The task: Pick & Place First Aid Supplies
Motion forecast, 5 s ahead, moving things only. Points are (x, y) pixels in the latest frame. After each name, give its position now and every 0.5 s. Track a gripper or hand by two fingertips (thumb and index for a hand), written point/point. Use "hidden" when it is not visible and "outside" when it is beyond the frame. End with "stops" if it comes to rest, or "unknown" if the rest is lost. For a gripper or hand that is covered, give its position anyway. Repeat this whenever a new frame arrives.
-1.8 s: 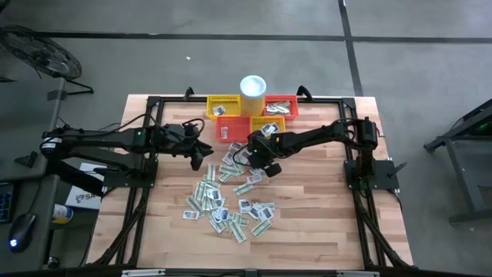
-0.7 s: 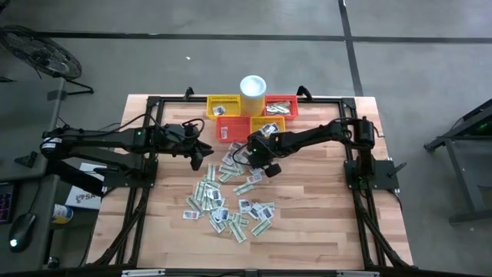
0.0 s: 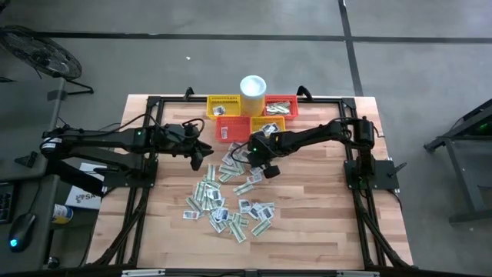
robot's right gripper: (259, 159)/(259, 159) (260, 163)/(260, 163) (260, 166)/(260, 166) (271, 155)/(271, 155) (284, 120)/(284, 120) (288, 106)/(288, 106) (287, 104)/(288, 103) (281, 100)/(288, 97) (274, 120)/(277, 116) (265, 148)/(266, 141) (256, 168)/(255, 162)

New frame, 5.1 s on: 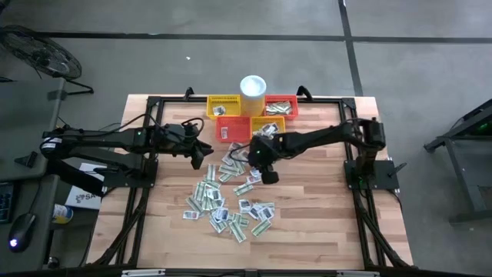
small white wipe packet: (254, 178) (254, 178) (254, 177) (249, 168) (239, 151) (230, 133) (226, 131) stops
robot's left gripper: (211, 147)/(213, 150) (211, 147)/(213, 151) (211, 148)/(213, 151) (211, 147)/(213, 151) (216, 143)/(218, 146) (220, 136)/(221, 140) (223, 130)/(224, 135) (224, 131)/(226, 136) (224, 129)/(225, 133) (225, 131)/(225, 131) (224, 129)/(224, 130)
robot's right gripper: (256, 169)/(254, 163) (255, 171)/(254, 165) (257, 170)/(257, 167) (257, 163)/(257, 163) (242, 140)/(242, 140) (232, 129)/(232, 129) (230, 128)/(230, 128) (230, 129)/(230, 129) (229, 130)/(229, 130) stops

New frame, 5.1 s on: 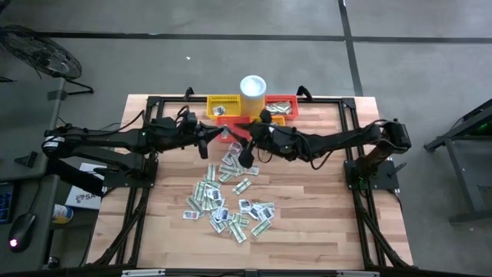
small white wipe packet: (225, 129) (219, 113) (219, 110) (220, 109) (221, 109) stops
robot's left gripper: (223, 128)/(223, 128) (214, 112)/(214, 112) (213, 108)/(213, 108) (213, 106)/(213, 106) (211, 105)/(213, 105) (215, 109)/(218, 109) (214, 113)/(216, 114) (212, 127)/(214, 130) (211, 143)/(213, 146) (208, 149)/(209, 152) (198, 150)/(199, 153)
robot's right gripper: (230, 132)/(234, 125) (244, 120)/(254, 109) (247, 118)/(258, 107) (248, 119)/(259, 110) (248, 120)/(259, 110) (245, 134)/(254, 123) (240, 155)/(243, 143) (234, 161)/(235, 147) (235, 174)/(233, 162) (243, 166)/(241, 154) (237, 164)/(238, 153)

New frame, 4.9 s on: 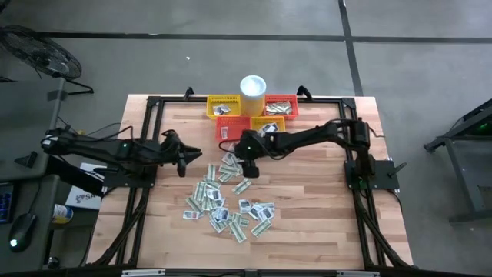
green-white adhesive bandage: (238, 164) (238, 164) hidden hidden hidden hidden hidden (283, 105) stops
human hand on the right: outside outside outside outside outside outside outside (323, 271)/(321, 259) (320, 257)/(318, 244) stops
robot's left gripper: (200, 150)/(201, 153) (195, 150)/(196, 152) (195, 155)/(196, 158) (195, 158)/(196, 161) (196, 158)/(196, 161) (196, 157)/(197, 160) (197, 152)/(197, 155) (196, 146)/(196, 148) (197, 140)/(197, 142) stops
robot's right gripper: (237, 164)/(237, 152) (235, 164)/(238, 155) (235, 161)/(238, 156) (236, 162)/(236, 161) (233, 157)/(234, 157) (250, 143)/(250, 143) (277, 120)/(277, 120) (277, 102)/(277, 102) (275, 99)/(275, 99) (273, 96)/(273, 96) (275, 100)/(275, 100)

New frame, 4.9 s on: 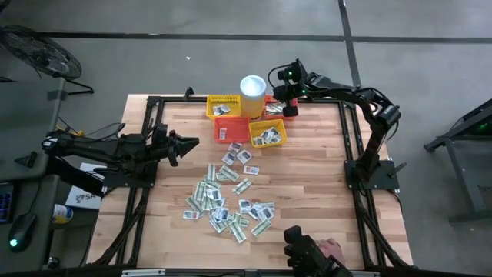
human hand on the right: (318, 255)/(317, 242) (321, 258)/(317, 245) (318, 275)/(317, 266) outside outside outside outside outside outside outside outside
robot's left gripper: (199, 140)/(200, 142) (200, 141)/(200, 143) (201, 146)/(200, 148) (201, 153)/(201, 155) (201, 158)/(201, 160) stops
robot's right gripper: (274, 98)/(274, 98) (277, 106)/(277, 100) (278, 111)/(279, 100) (271, 146)/(271, 136) (259, 161)/(264, 155) (254, 168)/(261, 166) (254, 170)/(262, 169) (254, 173)/(262, 174) (250, 175)/(259, 176) (251, 173)/(257, 174) (255, 172)/(257, 172)

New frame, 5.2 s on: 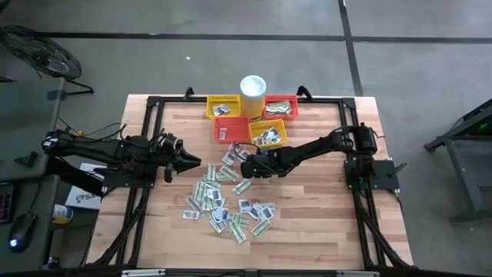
robot's right gripper: (256, 173)/(257, 173) (255, 172)/(255, 172) (251, 170)/(251, 170) (248, 170)/(250, 170) (242, 169)/(250, 166) (236, 166)/(243, 162) (247, 169)/(255, 164) (248, 173)/(256, 168) (253, 175)/(255, 173) (253, 169)/(253, 169) (243, 145)/(243, 145)

